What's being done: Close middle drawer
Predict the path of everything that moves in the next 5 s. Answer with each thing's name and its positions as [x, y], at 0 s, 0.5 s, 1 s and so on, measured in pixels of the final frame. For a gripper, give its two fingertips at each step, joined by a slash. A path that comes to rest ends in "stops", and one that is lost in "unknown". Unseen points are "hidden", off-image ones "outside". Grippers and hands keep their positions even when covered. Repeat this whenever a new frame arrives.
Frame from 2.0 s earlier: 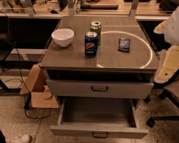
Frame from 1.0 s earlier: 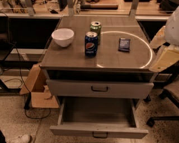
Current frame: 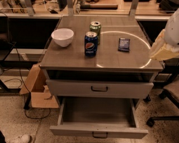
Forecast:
robot gripper: [150, 58]/[150, 54] [146, 70]/[146, 66] [142, 82]/[143, 78] [140, 94]/[140, 90] [140, 105]/[140, 102] [140, 114]/[140, 111] [139, 119]/[140, 116] [139, 125]/[139, 122] [135, 134]/[135, 132] [132, 142]/[132, 139] [130, 142]/[130, 139]

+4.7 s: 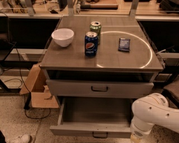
gray drawer with black handle: [98, 117] [98, 117] [98, 117] [98, 116] [98, 114] [98, 113] [98, 111] [98, 110] stops
robot gripper: [132, 142]/[132, 139] [129, 142]/[128, 139] [127, 141]/[126, 138] [126, 140]/[125, 137] [125, 138]/[125, 135] [125, 136]/[125, 134] [123, 133]/[123, 130] [123, 131]/[123, 129] [126, 135]/[125, 132] [125, 134]/[125, 132] [123, 129]/[122, 127]

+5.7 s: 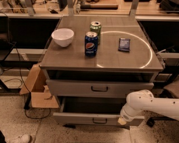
gray drawer with black handle: [98, 108] [98, 106] [98, 104] [98, 103] [98, 101] stops
robot gripper: [119, 123]/[119, 120] [118, 121]/[118, 119] [117, 118]/[117, 116] [115, 115]/[115, 113] [115, 113]/[115, 111] [115, 112]/[115, 111] [117, 115]/[117, 113] [125, 120]/[124, 118] [132, 125]/[132, 123] [123, 125]/[123, 122] [121, 124]/[120, 121]

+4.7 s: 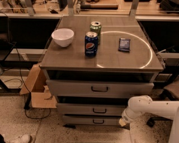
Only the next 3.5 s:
robot gripper: [120, 124]/[120, 122] [120, 123]/[120, 120] [120, 119]/[120, 117] [118, 117]/[118, 115] [117, 117]/[117, 115] [119, 118]/[118, 116] [126, 123]/[126, 120] [136, 129]/[135, 126]

